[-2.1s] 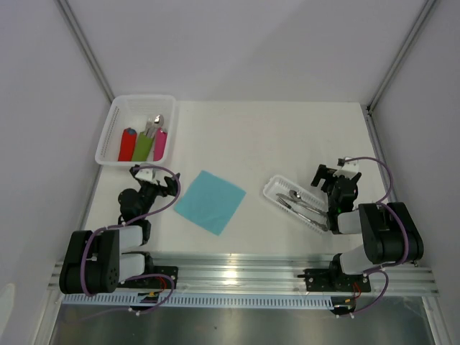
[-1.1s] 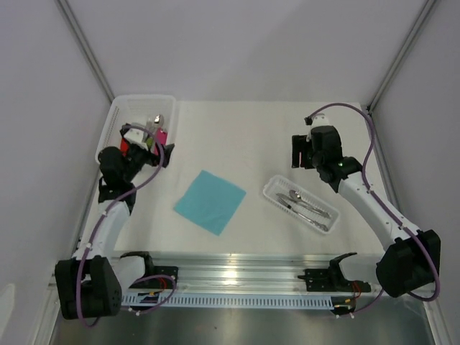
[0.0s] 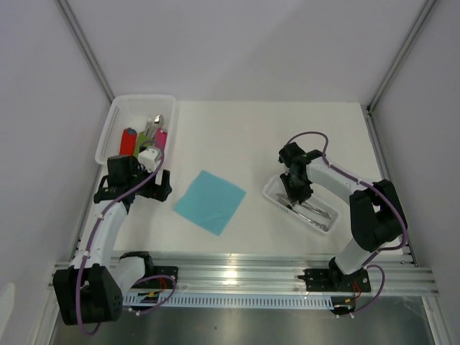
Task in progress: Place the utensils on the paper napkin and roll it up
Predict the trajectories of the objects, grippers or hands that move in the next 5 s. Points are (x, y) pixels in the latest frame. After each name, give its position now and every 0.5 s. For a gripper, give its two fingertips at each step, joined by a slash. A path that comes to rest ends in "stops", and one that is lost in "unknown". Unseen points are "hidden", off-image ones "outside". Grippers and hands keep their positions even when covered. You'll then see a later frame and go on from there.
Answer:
silver fork: (303, 206) (300, 204) (296, 203) (296, 202) (297, 202) (296, 199) (268, 184) (204, 190) (203, 195) stops
silver knife: (301, 213) (302, 206) (302, 200) (303, 201) (302, 201) (298, 203) (298, 203) hidden hidden hidden hidden
robot's right gripper: (294, 204)/(299, 203) (288, 208)/(292, 207) (285, 191)/(288, 191) (290, 199)/(295, 198) (292, 201)/(292, 201) (296, 190)/(296, 190) (265, 175)/(265, 175) (203, 185)/(203, 185) (202, 188)/(202, 188) (203, 192)/(203, 192) (203, 193)/(205, 192)

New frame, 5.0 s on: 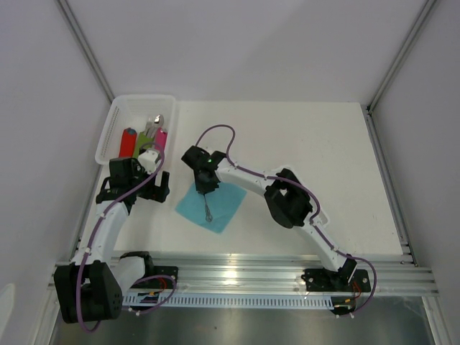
silver knife: hidden hidden (298, 203) (298, 203) (299, 203) (300, 203) (298, 202) (297, 202) (296, 194) (256, 187) (217, 189)
robot's left gripper: (147, 183)/(168, 191) (147, 184)/(168, 191) (142, 190)/(164, 197) (139, 191)/(162, 198) (130, 191)/(153, 197) (130, 191)/(153, 197) (130, 191)/(154, 197) stops
robot's right gripper: (203, 193)/(205, 192) (202, 186)/(209, 185) (284, 169)/(287, 169) (293, 195)/(295, 196) (296, 199)/(301, 199) (296, 202)/(301, 202) (295, 202)/(296, 202) (295, 198)/(296, 198) (298, 190)/(298, 190) (258, 169)/(258, 169) (215, 191)/(215, 191)

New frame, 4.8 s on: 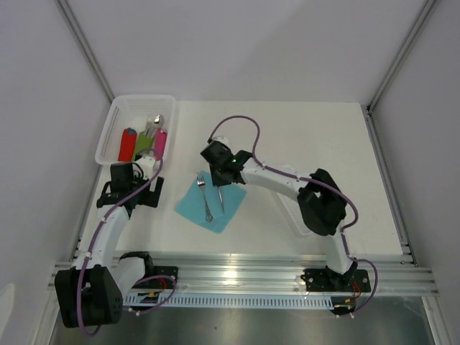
silver knife: (218, 187) (215, 192) (212, 197) stops
silver spoon: hidden hidden hidden hidden hidden (306, 208) (306, 208) (306, 208) (307, 207) (304, 202) (284, 193)
robot's left gripper: (133, 190)/(156, 197) (135, 190)/(158, 197) (135, 191)/(158, 198) (135, 191)/(158, 198) (135, 191)/(158, 198) (135, 193)/(158, 200) (135, 194)/(158, 201) (140, 196)/(161, 205) (159, 199)/(176, 211) (156, 199)/(175, 211) (155, 198)/(173, 210)
robot's right gripper: (219, 181)/(219, 181) (210, 188)/(210, 188) (211, 194)/(211, 194) (211, 195)/(211, 195) (209, 195)/(211, 195) (222, 175)/(229, 173) (297, 199)/(301, 199) (301, 202)/(307, 202) (301, 203)/(305, 202) (300, 202)/(300, 202) (266, 161)/(266, 161)

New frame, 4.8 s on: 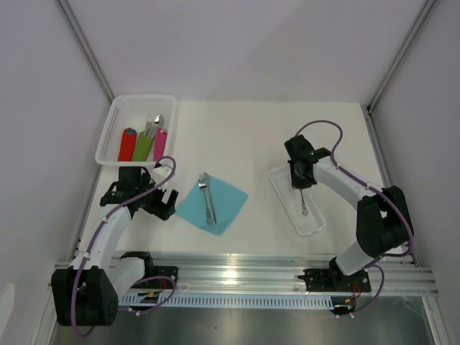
silver spoon: (301, 192) (266, 194) (231, 197) (216, 198) stops
robot's right gripper: (301, 188)/(301, 188) (222, 175)/(222, 175) (216, 193)/(216, 193) (214, 193)/(214, 193) (215, 195)/(215, 195) (213, 196)/(216, 195) (211, 198)/(219, 197) (209, 205)/(219, 202) stops

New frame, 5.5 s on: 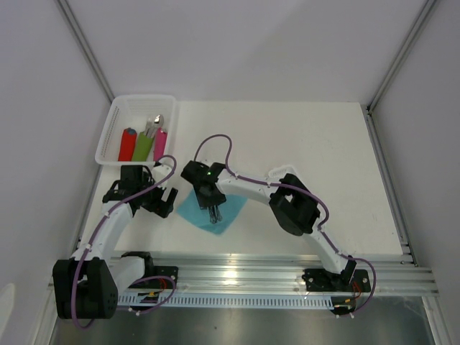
robot's left gripper: (153, 198)/(172, 209) (157, 196)/(169, 203) (173, 196)/(181, 204) (175, 195)/(182, 202) (180, 198)/(187, 206) (191, 205)/(197, 214) (203, 213)/(205, 222) (204, 213)/(206, 218) stops
robot's right gripper: (207, 207)/(217, 204) (229, 208)/(229, 208) (224, 236)/(224, 236) (219, 228)/(219, 228) (215, 220)/(215, 220) (213, 216)/(213, 216) (213, 212)/(213, 212) (213, 213)/(213, 213) (217, 209)/(217, 209) stops

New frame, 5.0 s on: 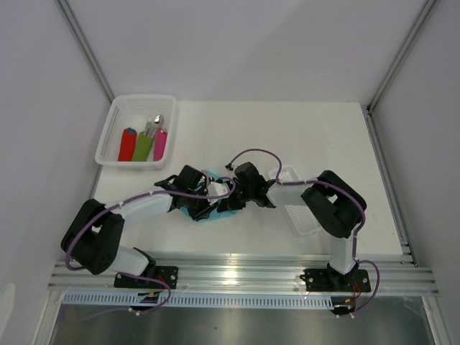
teal paper napkin: (212, 198) (212, 198) (212, 198) (212, 198) (210, 198) (206, 198) (204, 198) stops
robot's left gripper: (206, 211)/(208, 217) (206, 213)/(208, 218) (206, 213)/(208, 218) (206, 213)/(208, 218) (206, 213)/(208, 218) (206, 213)/(208, 218) (205, 212)/(209, 221) (197, 205)/(203, 214) (193, 202)/(201, 214) (193, 200)/(201, 210) (193, 199)/(199, 206)
robot's right gripper: (218, 210)/(218, 210) (225, 203)/(225, 203) (245, 192)/(253, 194) (242, 191)/(246, 191) (239, 195)/(239, 195) (223, 195)/(223, 195) (213, 200)/(213, 200) (207, 196)/(207, 196) (200, 201)/(200, 201) (195, 203)/(201, 205) (201, 204)/(201, 204)

